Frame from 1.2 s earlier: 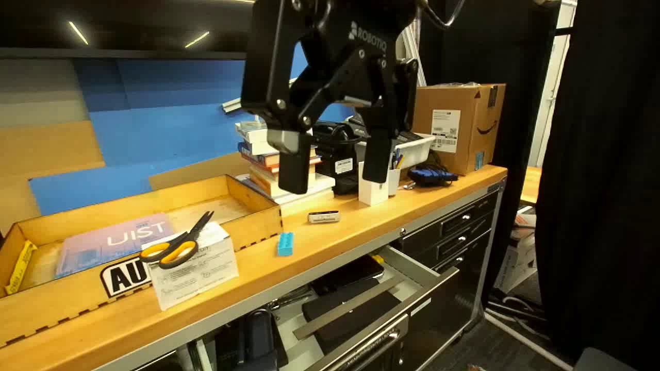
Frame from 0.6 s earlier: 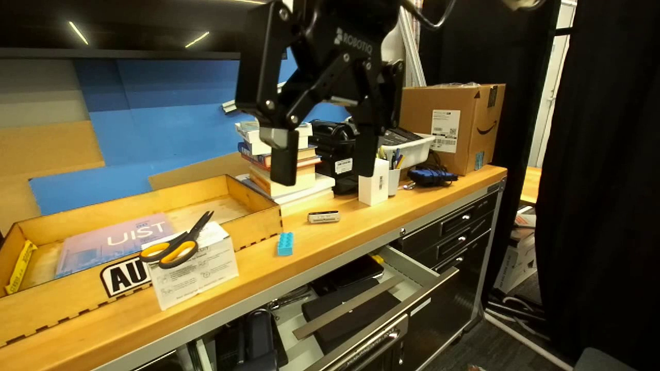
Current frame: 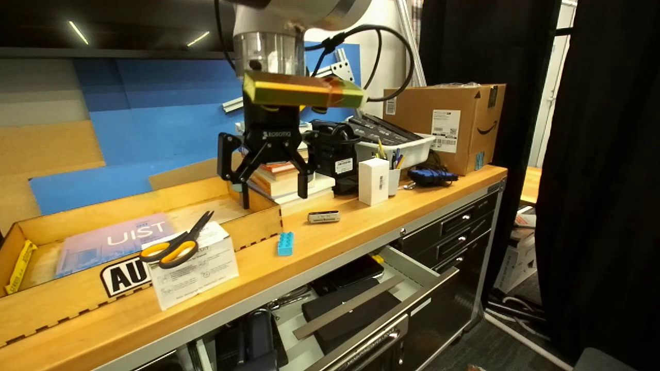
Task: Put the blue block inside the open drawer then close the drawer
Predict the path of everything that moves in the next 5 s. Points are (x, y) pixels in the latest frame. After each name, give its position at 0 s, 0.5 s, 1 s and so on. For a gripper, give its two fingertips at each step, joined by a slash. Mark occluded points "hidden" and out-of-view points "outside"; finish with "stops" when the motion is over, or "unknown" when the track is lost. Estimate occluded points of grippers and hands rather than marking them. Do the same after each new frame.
blue block: (286, 244) (286, 244) (286, 244) (286, 244) (286, 244) (287, 245) (302, 259) (330, 284) (344, 308) stops
gripper: (302, 197)/(249, 207) (282, 222)/(240, 232) (287, 221)/(249, 228) (294, 230)/(256, 236) (301, 243)/(268, 248) (295, 243)/(281, 244) (309, 252)/(293, 254) (341, 282)/(325, 282) (355, 296)/(331, 294) (377, 299)/(332, 299) (437, 338)/(383, 342)

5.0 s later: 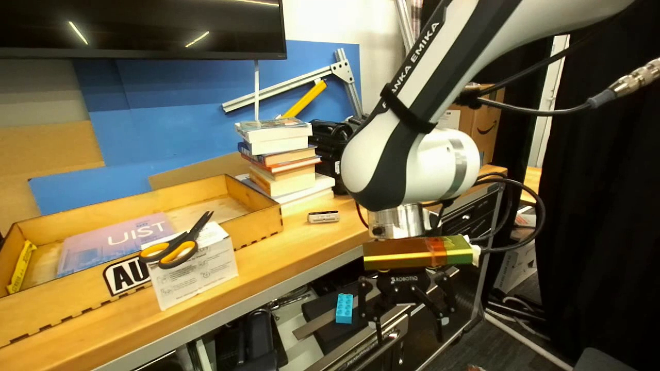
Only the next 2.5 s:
black metal drawer with gray interior: (353, 314) (346, 310) (336, 306) (321, 302) (307, 297) (299, 295)
gripper: (437, 338)/(383, 342) (407, 346)/(378, 347) (362, 331)/(361, 331) (333, 302)/(332, 302) (324, 298)/(321, 299) (290, 264)/(257, 265)

